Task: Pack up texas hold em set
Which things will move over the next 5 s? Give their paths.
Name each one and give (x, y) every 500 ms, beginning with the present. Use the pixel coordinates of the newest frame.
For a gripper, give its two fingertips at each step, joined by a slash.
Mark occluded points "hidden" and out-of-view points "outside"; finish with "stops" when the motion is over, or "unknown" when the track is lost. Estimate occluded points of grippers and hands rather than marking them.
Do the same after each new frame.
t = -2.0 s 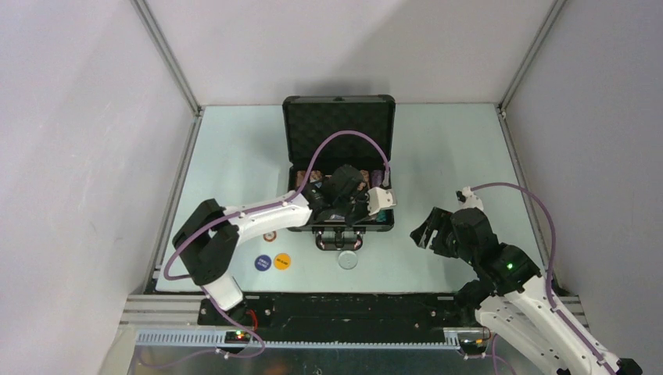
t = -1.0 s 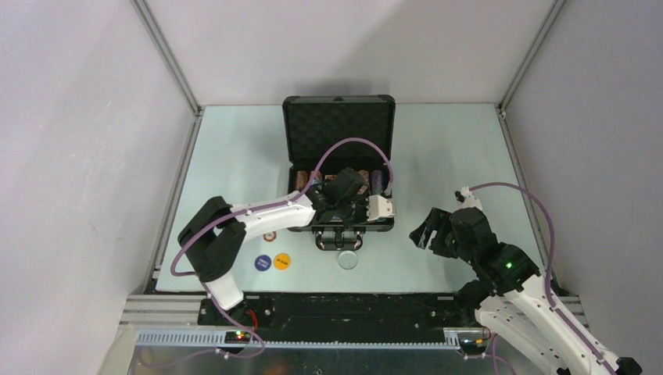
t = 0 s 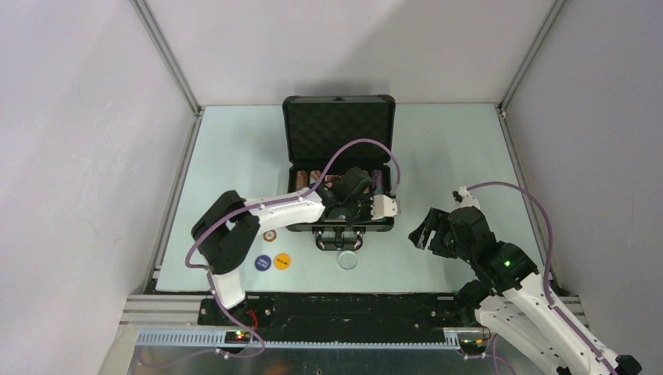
robot's left gripper: (367, 217)/(367, 217) (366, 213)/(366, 216) (365, 212)/(365, 216) (367, 213)/(367, 218) (367, 205)/(368, 210) (300, 178)/(316, 184) (243, 212)/(264, 200) (245, 213)/(265, 204) (250, 216)/(267, 209) (254, 219)/(270, 212) (258, 219)/(274, 212)
robot's right gripper: (411, 236)/(430, 241) (410, 237)/(429, 242) (410, 237)/(429, 243) (409, 238)/(428, 243) (410, 237)/(429, 242) (409, 237)/(428, 242) (400, 238)/(418, 241) (393, 243)/(412, 245) stops

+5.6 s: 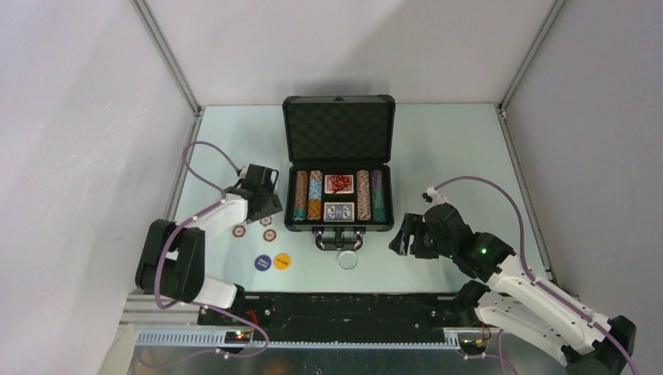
robot's left gripper: (258, 216)/(276, 209) (259, 218)/(275, 211) (260, 217)/(273, 213) (266, 217)/(279, 213) (263, 217)/(278, 212) (267, 215)/(278, 211) (270, 215)/(280, 212) (267, 216)/(280, 213) (266, 212)/(280, 211) (269, 207)/(283, 207) (271, 206)/(285, 207)

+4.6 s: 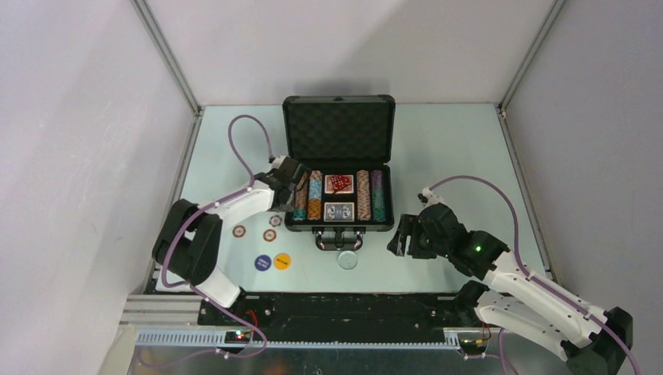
black poker case: (339, 168) (344, 166) (357, 163) stops
robot's left gripper: (269, 207)/(283, 207) (272, 206)/(285, 206) (304, 213)/(319, 213) (284, 201)/(304, 198) (267, 219)/(290, 215) (266, 221)/(288, 216) (272, 217)/(288, 214) (276, 215)/(292, 212) (282, 215)/(297, 212) (279, 220)/(298, 217) (270, 227)/(289, 223)

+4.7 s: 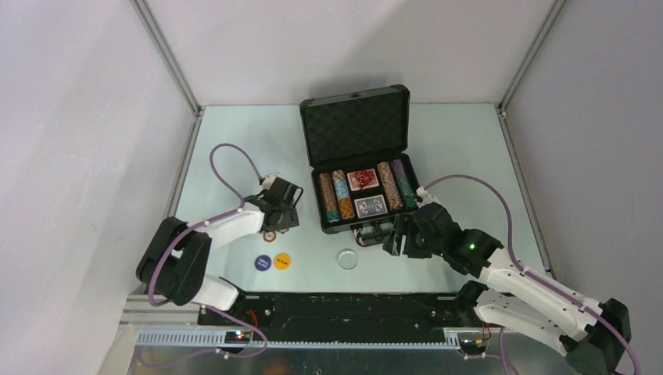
robot's left gripper: (271, 226)/(291, 222) (271, 228)/(290, 223) (278, 226)/(295, 223) (280, 224)/(296, 222) (282, 224)/(299, 221) (282, 224)/(299, 221) (280, 230)/(296, 227) (285, 228)/(296, 226) (286, 230)/(295, 228) (278, 235)/(293, 234) (278, 231)/(296, 230)

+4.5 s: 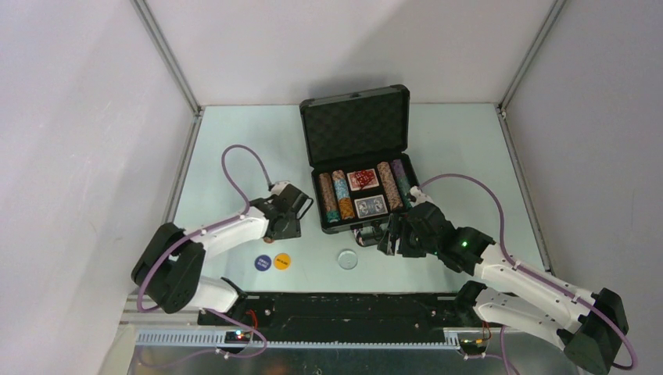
robot's left gripper: (278, 235)/(293, 233) (278, 231)/(296, 230) (280, 227)/(298, 225) (285, 225)/(300, 223) (286, 224)/(300, 222) (284, 226)/(298, 225) (286, 226)/(296, 225) (284, 228)/(292, 227) (278, 227)/(292, 226) (277, 227)/(295, 227) (284, 225)/(298, 225)

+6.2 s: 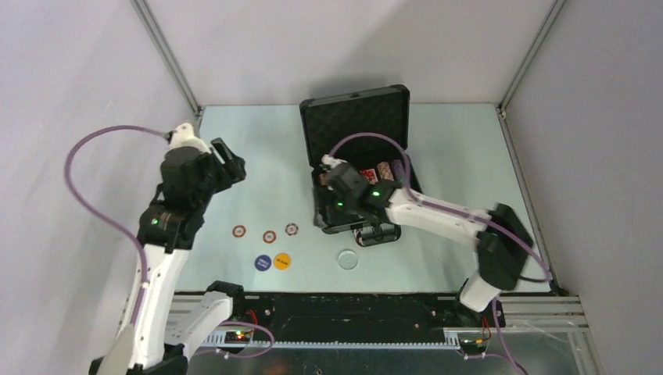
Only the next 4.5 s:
robot's left gripper: (221, 169)/(243, 160) (208, 178)/(232, 169) (211, 180)/(235, 172) stops
robot's right gripper: (315, 223)/(334, 218) (272, 233)/(291, 223) (279, 230)/(297, 221) (285, 229)/(298, 221) (286, 233)/(300, 225) (289, 234)/(299, 227) (289, 236)/(300, 227) (286, 233)/(296, 226) (288, 232)/(296, 226) (286, 226)/(295, 219)

